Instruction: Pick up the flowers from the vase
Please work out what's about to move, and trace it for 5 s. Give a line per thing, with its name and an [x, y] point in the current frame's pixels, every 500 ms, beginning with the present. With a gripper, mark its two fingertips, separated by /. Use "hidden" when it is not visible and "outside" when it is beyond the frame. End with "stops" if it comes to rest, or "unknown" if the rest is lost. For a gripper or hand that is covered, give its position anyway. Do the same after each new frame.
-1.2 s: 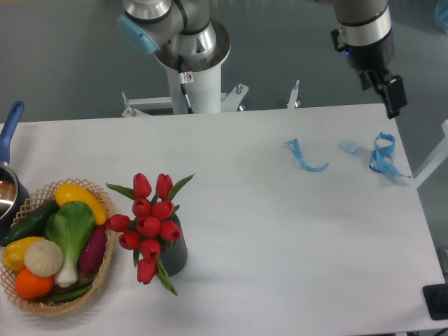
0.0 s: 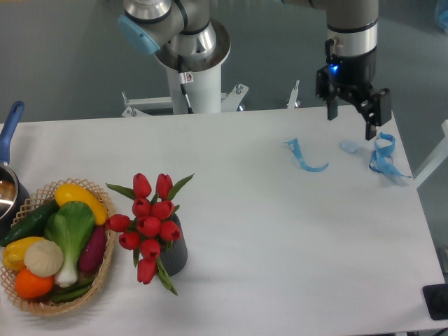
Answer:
gripper: [367, 137]/[332, 119] [349, 149]/[304, 136] [322, 157]/[274, 145] [280, 155]/[234, 140] [240, 167]/[197, 144] [217, 187]/[180, 160] [201, 215]/[166, 186] [193, 226]/[160, 196] [179, 232]/[149, 200] [177, 239]/[148, 208] [166, 235]/[152, 220]

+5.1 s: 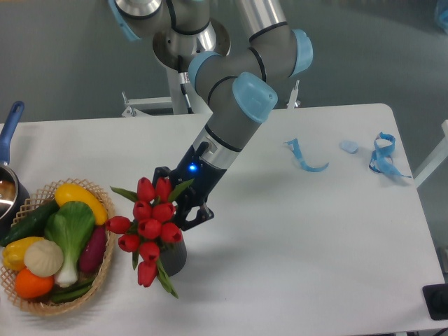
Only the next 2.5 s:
red tulip bouquet: [150, 230] [154, 220] [157, 210] [171, 200] [191, 192] [212, 184]
gripper: [165, 235]/[152, 221] [163, 232]/[155, 224] [159, 219]/[150, 211] [177, 203]/[166, 195] [196, 195]/[182, 187] [198, 191]/[184, 183]

